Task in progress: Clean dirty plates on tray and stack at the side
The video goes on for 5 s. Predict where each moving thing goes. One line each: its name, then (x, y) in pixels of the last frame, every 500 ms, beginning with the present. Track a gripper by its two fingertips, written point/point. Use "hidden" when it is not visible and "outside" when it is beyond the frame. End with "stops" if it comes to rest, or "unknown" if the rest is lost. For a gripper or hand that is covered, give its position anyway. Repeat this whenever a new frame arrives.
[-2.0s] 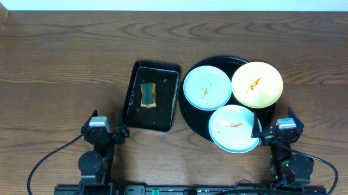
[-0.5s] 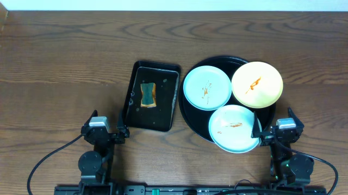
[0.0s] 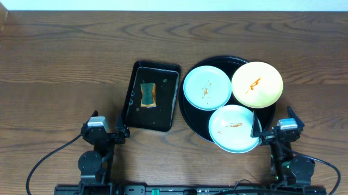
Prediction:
green and orange sponge: (148, 95) (148, 95) (148, 95) (148, 95) (148, 95) (148, 95) (149, 96) (150, 88) (150, 96) (151, 88) (153, 90)
robot's left gripper: (97, 112)/(120, 110) (96, 108)/(119, 106) (104, 99)/(127, 96) (115, 91)/(136, 88) (132, 80)/(148, 81) (142, 92)/(153, 92) (148, 92)/(148, 92) (147, 88)/(148, 88) (148, 97)/(149, 97) (147, 85)/(149, 85) (149, 88)/(150, 88)
robot's right gripper: (255, 111)/(286, 107) (255, 114)/(285, 113) (253, 110)/(281, 113) (248, 112)/(274, 115) (247, 112)/(273, 115) (248, 112)/(273, 115) (247, 112)/(273, 115) (247, 114)/(273, 117) (247, 117)/(272, 120) (247, 122)/(262, 125) (247, 123)/(253, 125)

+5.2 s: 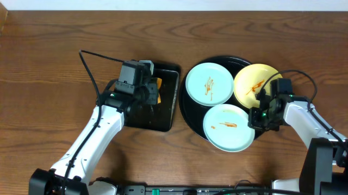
green and orange sponge: (154, 90) (157, 92) (157, 91) (157, 91) (155, 81) (152, 58) (150, 48) (148, 47) (151, 54) (153, 61) (161, 93)
light blue plate: (229, 128) (225, 125) (222, 127) (219, 128) stops
robot's left gripper: (152, 89)/(153, 89) (154, 89)/(155, 89) (154, 89)/(155, 89) (154, 89)/(155, 89) (157, 74)/(158, 74) (154, 50)/(155, 50) (145, 45)/(146, 45) (144, 45)/(146, 45) (144, 45)/(146, 45) (148, 60)/(149, 61) (149, 96)/(150, 97)
robot's right gripper: (249, 124)/(250, 124) (247, 124)/(247, 124) (242, 124)/(242, 124) (239, 125)/(239, 125) stops

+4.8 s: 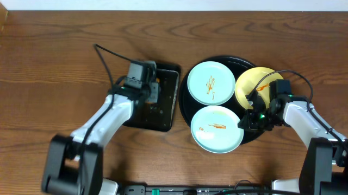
green and orange sponge: (152, 90) (175, 98) (197, 105) (209, 110) (206, 111) (202, 112) (204, 118) (205, 124) (184, 113) (163, 101) (150, 94)
robot's left gripper: (149, 90)/(150, 90) (149, 96)/(150, 96) (175, 90)/(176, 91) (228, 116)/(228, 117) (222, 127)/(223, 127) (198, 113)/(199, 113) (206, 119)/(207, 119) (203, 120)/(204, 120) (187, 102)/(188, 102) (152, 91)/(154, 91) (144, 91)/(146, 91)

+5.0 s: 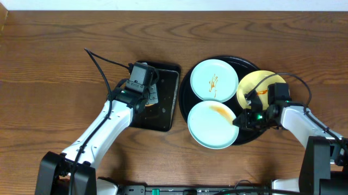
light blue plate: (213, 125) (234, 103) (232, 101) (228, 89) (235, 81) (270, 73) (317, 84) (316, 90) (315, 93) stops
light blue plate: (214, 81) (214, 81) (214, 81) (214, 81) (214, 81) (214, 81) (214, 81) (214, 81) (214, 81) (212, 83) (202, 94)
robot's right gripper: (234, 122)/(234, 122) (260, 100)/(260, 100) (255, 93)/(255, 93) (249, 80)/(249, 80) (254, 78)/(254, 78) (299, 83)/(299, 83) (341, 104)/(341, 104) (316, 79)/(324, 86) (238, 88)/(248, 90) (220, 97)/(233, 102) (218, 101)/(221, 103)

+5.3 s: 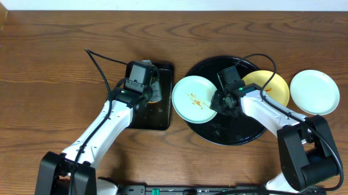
green and orange sponge: (153, 92) (187, 101) (213, 115) (213, 113) (198, 104) (168, 95) (148, 93) (145, 93) stops
light blue plate: (196, 100) (201, 108) (205, 113) (206, 113) (206, 113) (204, 108) (226, 89) (265, 75) (299, 87) (327, 104) (334, 120)
robot's left gripper: (151, 88)/(152, 88) (188, 94)/(190, 94) (217, 115)/(218, 115) (214, 114)/(215, 114) (191, 100)/(192, 100) (163, 91)/(165, 91) (140, 88)/(142, 88) (140, 90)/(142, 90) stops
robot's right gripper: (217, 108)/(217, 108) (225, 117)/(225, 117) (228, 117)/(228, 117) (229, 117)/(229, 117) (229, 117)/(229, 117) (226, 109)/(226, 109) (251, 81)/(251, 81) (290, 71)/(290, 71) (342, 97)/(342, 97) (325, 92)/(330, 99) (279, 100)/(292, 109)

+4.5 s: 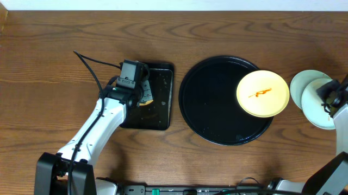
green and orange sponge: (145, 94) (145, 95) (145, 95) (147, 94) (158, 92) (182, 100) (207, 108) (207, 112) (182, 101) (157, 91) (149, 89)
light blue plate: (327, 104) (334, 120) (337, 124) (338, 127) stops
yellow plate: (263, 94) (263, 94) (262, 95) (258, 96) (241, 98) (230, 105) (219, 112) (215, 115) (215, 106) (223, 90) (232, 83)
robot's left gripper: (140, 90)/(142, 90) (139, 92)/(142, 92) (139, 92)/(141, 92) (139, 92)/(141, 92) (161, 88)/(162, 88) (207, 98)/(208, 98) (218, 106)/(220, 106) (202, 116)/(203, 116) (183, 94)/(184, 94) (146, 86)/(147, 86) (145, 87)/(146, 87)
robot's right gripper: (325, 92)/(330, 99) (279, 100)/(292, 109) (281, 106)/(292, 114) (279, 107)/(279, 107) (258, 107)/(258, 107) (240, 115)/(240, 115) (237, 117)/(237, 117) (238, 117)/(238, 117) (238, 107)/(238, 107) (251, 85)/(251, 85) (253, 74)/(253, 74)

